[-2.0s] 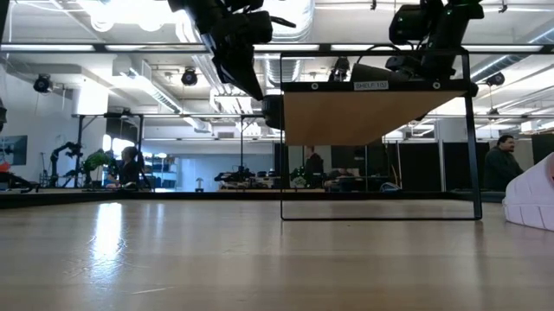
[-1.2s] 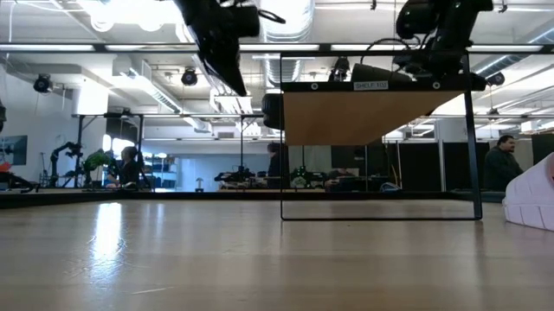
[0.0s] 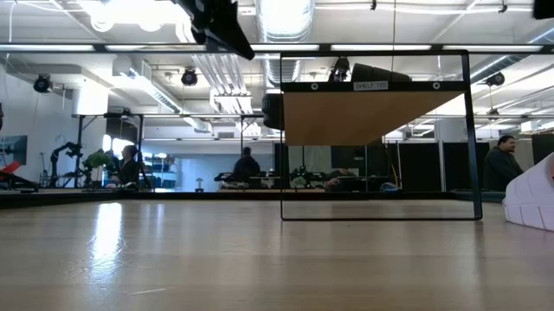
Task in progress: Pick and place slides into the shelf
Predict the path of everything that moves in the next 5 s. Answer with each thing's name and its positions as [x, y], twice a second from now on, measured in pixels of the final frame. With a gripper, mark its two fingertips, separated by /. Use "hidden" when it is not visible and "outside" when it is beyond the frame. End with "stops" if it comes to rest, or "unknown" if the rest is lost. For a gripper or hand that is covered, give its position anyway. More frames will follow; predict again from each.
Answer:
pink slide sandal: [538, 195] [538, 195] [538, 195] [538, 195] [538, 195] [538, 195] [538, 195] [538, 195] [536, 195] [529, 188] [482, 107]
robot's left gripper: [251, 57]/[251, 57] [251, 40]/[251, 40] [247, 24]/[247, 24] [219, 43]/[219, 43] [194, 62]/[194, 62] [193, 67]/[193, 67] [174, 92]/[174, 92] [168, 104]/[168, 104] [168, 104]/[168, 104] [169, 104]/[169, 104] [183, 98]/[183, 98]

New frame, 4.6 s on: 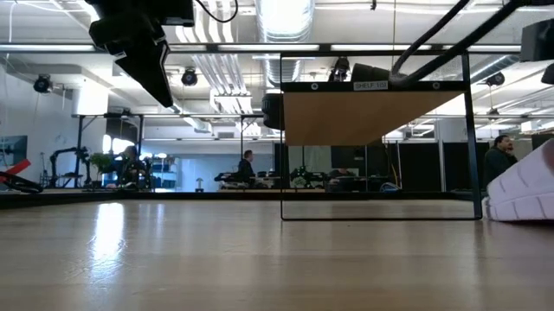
pink slide sandal: [528, 187] [470, 87] [424, 7] hidden hidden [117, 65] [136, 109] [128, 193] stops
robot's left gripper: [169, 104]/[169, 104] [192, 92]/[192, 92] [184, 33]/[184, 33] [139, 15]/[139, 15] [119, 36]/[119, 36] [122, 16]/[122, 16] [117, 23]/[117, 23] [116, 26]/[116, 26] [124, 46]/[124, 46] [135, 114]/[135, 114] [122, 153]/[122, 153]
robot's right gripper: outside outside outside outside outside [153, 84]/[153, 84] [162, 103]/[176, 106] [170, 75]/[189, 84] outside outside outside

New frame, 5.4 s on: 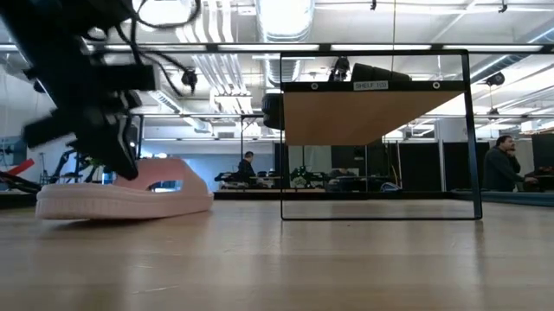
pink slide sandal: [129, 193] [171, 192] [188, 192] [188, 192] [189, 191] [191, 191] [194, 191] [198, 191] [202, 191] [240, 191] [249, 191]
robot's left gripper: [133, 177]/[133, 177] [189, 175]/[189, 175] [156, 150]/[156, 150] [155, 148]/[153, 143] [182, 195]/[182, 195] [213, 191]/[213, 191] [180, 167]/[180, 167] [102, 168]/[102, 168] [123, 194]/[123, 194] [185, 182]/[185, 182] [222, 155]/[222, 155]
robot's right gripper: outside outside outside [322, 10]/[333, 14] [325, 12]/[337, 16] [328, 6]/[339, 11] [328, 5]/[339, 9] [330, 10]/[339, 13] stops

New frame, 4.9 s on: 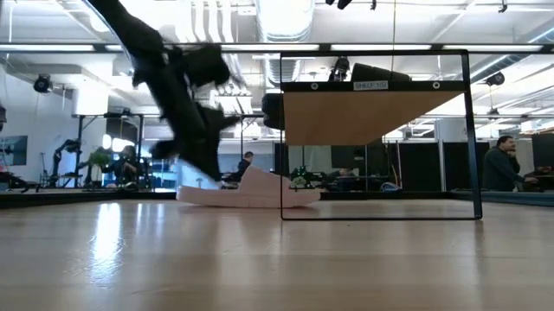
pink slide sandal: [249, 191] [249, 191] [267, 191] [318, 191] [348, 191] stops
robot's left gripper: [218, 179]/[218, 179] [166, 183]/[166, 183] [192, 198]/[192, 198] [233, 204]/[233, 204] [251, 183]/[251, 183] [196, 171]/[196, 171] [176, 129]/[176, 129] [176, 123]/[176, 123] [178, 129]/[178, 129] stops
robot's right gripper: [331, 9]/[339, 12] [331, 8]/[339, 12] [331, 9]/[340, 12] [332, 9]/[340, 12] [332, 8]/[340, 11] outside/[349, 1] outside outside outside outside outside

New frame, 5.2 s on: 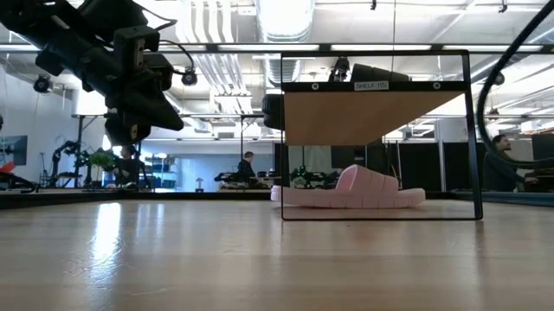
pink slide sandal: hidden hidden [528, 22] [364, 19] [190, 28] [175, 82] [188, 195] [188, 195] [189, 195] [192, 195] [196, 195]
robot's left gripper: [180, 126]/[180, 126] [181, 126]/[181, 126] [182, 126]/[182, 126] [175, 113]/[175, 113] [131, 95]/[131, 95] [114, 100]/[114, 100] [109, 98]/[109, 98] [71, 92]/[71, 92] [69, 167]/[69, 167] [92, 219]/[92, 219] [191, 187]/[191, 187]
robot's right gripper: outside outside outside outside [197, 57]/[197, 58] [180, 97]/[188, 100] [184, 59]/[204, 70] [272, 27]/[273, 27] outside outside outside

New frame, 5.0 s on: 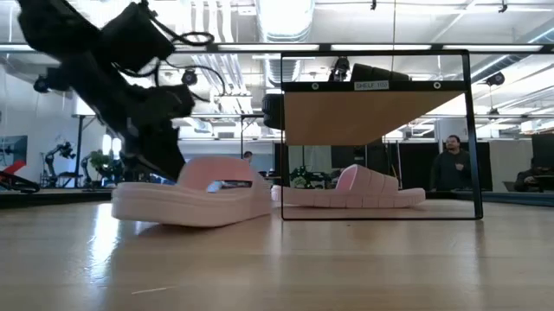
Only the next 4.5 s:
pink slide sandal: [196, 195] [196, 195] [197, 195] [197, 195] [197, 195] [212, 195] [227, 195] [227, 195] [236, 195] [285, 195]
robot's left gripper: [191, 187]/[191, 187] [165, 185]/[165, 185] [155, 110]/[155, 110] [191, 106]/[191, 106] [203, 151]/[203, 151] [159, 202]/[159, 202] [129, 171]/[129, 171] [73, 182]/[73, 182] [98, 202]/[98, 202] [175, 203]/[175, 203]

